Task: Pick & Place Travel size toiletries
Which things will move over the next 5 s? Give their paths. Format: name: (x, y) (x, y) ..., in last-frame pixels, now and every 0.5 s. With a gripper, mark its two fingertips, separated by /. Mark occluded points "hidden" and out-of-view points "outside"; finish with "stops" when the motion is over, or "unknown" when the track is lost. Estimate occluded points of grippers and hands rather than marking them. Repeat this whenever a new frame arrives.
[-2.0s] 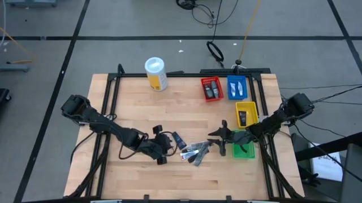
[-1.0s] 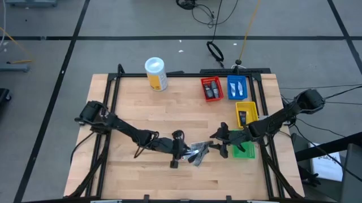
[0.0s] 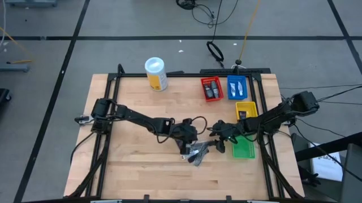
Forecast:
white toothpaste tube: (189, 154) (189, 154) (191, 153) hidden (180, 137) stops
black comb: (196, 155) (196, 155) (196, 156) (195, 158) (195, 158) (195, 158) (194, 159) (192, 159) stops
comb in clear wrapper: (201, 145) (201, 145) (202, 143) (203, 138) (203, 138) (205, 138) (205, 139) (205, 140) (205, 142) hidden hidden
comb in clear wrapper: (193, 148) (193, 148) (193, 148) hidden (178, 131) stops
robot's left gripper: (198, 140)/(198, 140) (197, 152)/(197, 153) (198, 145)/(198, 145) (189, 135)/(189, 135) (194, 134)/(194, 134) (199, 137)/(199, 137) (199, 136)/(199, 136) (198, 136)/(199, 136) (191, 126)/(191, 127) (189, 133)/(189, 133) (193, 139)/(193, 140)
robot's right gripper: (207, 144)/(208, 136) (208, 147)/(208, 140) (210, 150)/(210, 144) (208, 144)/(209, 139) (206, 134)/(208, 130) (205, 134)/(207, 130) (204, 136)/(206, 133) (203, 138)/(204, 134) (207, 143)/(206, 137) (195, 134)/(197, 127) (199, 145)/(200, 138)

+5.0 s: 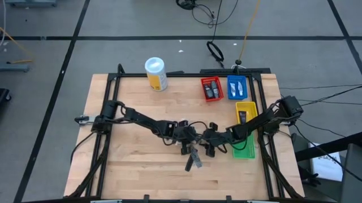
black comb: (190, 161) (189, 162) (186, 169) stops
robot's left gripper: (193, 139)/(193, 140) (196, 137)/(196, 137) (193, 138)/(193, 138) (194, 140)/(194, 140) (199, 140)/(197, 148) (196, 137)/(195, 143) (195, 141)/(195, 141) (195, 141)/(195, 141) (196, 141)/(195, 142) (192, 127)/(194, 139) (186, 129)/(188, 140)
robot's right gripper: (199, 145)/(200, 138) (199, 155)/(199, 148) (203, 161)/(201, 154) (203, 154)/(203, 147) (203, 150)/(203, 147) (203, 150)/(203, 149) (205, 149)/(206, 143) (205, 146)/(206, 141) (205, 144)/(205, 143) (228, 147)/(228, 147) (254, 145)/(254, 144)

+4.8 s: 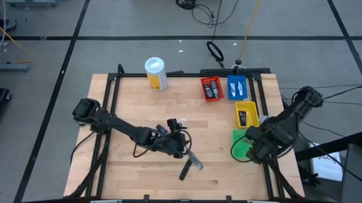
green plastic basket: (243, 144) (243, 143) (243, 141) (243, 141) (244, 142) (247, 142) (250, 142) stops
robot's left gripper: (188, 128)/(190, 140) (186, 129)/(189, 139) (188, 131)/(190, 141) (190, 133)/(191, 143) (190, 133)/(191, 143) (189, 133)/(190, 144) (173, 127)/(175, 138) (171, 127)/(175, 136) (182, 133)/(185, 142) (178, 138)/(182, 146) (179, 135)/(180, 138)
robot's right gripper: (257, 147)/(257, 146) (253, 140)/(253, 140) (248, 141)/(252, 136) (237, 144)/(242, 137) (222, 155)/(224, 150) (235, 164)/(236, 161) (209, 149)/(210, 144) (202, 154)/(202, 145) (203, 160)/(202, 152) stops

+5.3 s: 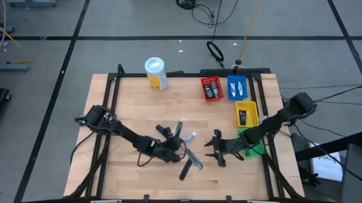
white toothpaste tube: (188, 138) (188, 148) (190, 147) (190, 146) (189, 144) (190, 139) (191, 134) (191, 130) (202, 122) hidden hidden
robot's left gripper: (184, 140)/(184, 140) (192, 148)/(192, 148) (196, 125)/(196, 125) (188, 119)/(188, 119) (184, 126)/(184, 127) (183, 126)/(183, 126) (183, 129)/(183, 129) (184, 127)/(184, 128) (184, 126)/(184, 126) stops
robot's right gripper: (204, 155)/(204, 147) (210, 146)/(211, 138) (209, 136)/(211, 128) (203, 141)/(202, 131) (191, 146)/(191, 138) (194, 135)/(194, 135) (191, 136)/(193, 130) (192, 133)/(195, 128) (202, 124)/(203, 123) (223, 104)/(224, 103) (238, 88)/(239, 88)

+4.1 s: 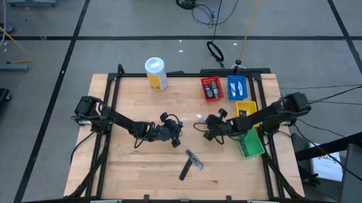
white toothpaste tube: (205, 120) hidden hidden hidden (236, 89) stops
comb in clear wrapper: (194, 160) (194, 160) (194, 160) (194, 160) (194, 160) (194, 160) (194, 160) (195, 159) (196, 159) (198, 158) (215, 151)
robot's left gripper: (183, 125)/(184, 126) (183, 125)/(184, 126) (183, 124)/(184, 125) (183, 125)/(184, 126) (186, 135)/(186, 136) (187, 142)/(187, 143) (183, 164)/(183, 165) (190, 159)/(190, 160) (191, 156)/(191, 157) (195, 155)/(195, 155) (188, 147)/(188, 148)
robot's right gripper: (205, 121)/(205, 120) (230, 100)/(231, 99) (239, 88)/(240, 87) (235, 90)/(239, 88) (222, 90)/(229, 84) (205, 136)/(205, 129) (201, 164)/(200, 157) (197, 163)/(198, 156) (195, 162)/(196, 155) (195, 155)/(195, 155) (213, 151)/(213, 151)

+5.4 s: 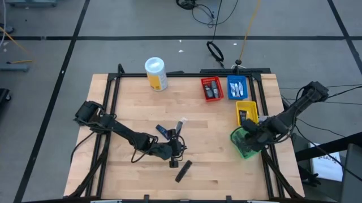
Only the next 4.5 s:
dark blue tube: (164, 132) (164, 132) (164, 132) (164, 132) (164, 132) (164, 132) (167, 134) (172, 136) (176, 139) (188, 143)
robot's left gripper: (187, 147)/(188, 148) (187, 147)/(188, 148) (184, 143)/(184, 144) (172, 136)/(172, 136) (164, 127)/(164, 131) (163, 125)/(161, 135) (165, 133)/(165, 136) (177, 141)/(177, 143) (178, 140)/(178, 142) (185, 135)/(183, 141)
robot's right gripper: (243, 139)/(243, 139) (242, 142)/(242, 142) (239, 143)/(242, 138) (211, 152)/(211, 143) (197, 155)/(197, 148) (198, 159)/(197, 152) (197, 157)/(197, 150) (190, 147)/(189, 137) (185, 143)/(183, 137) (190, 145)/(190, 145)

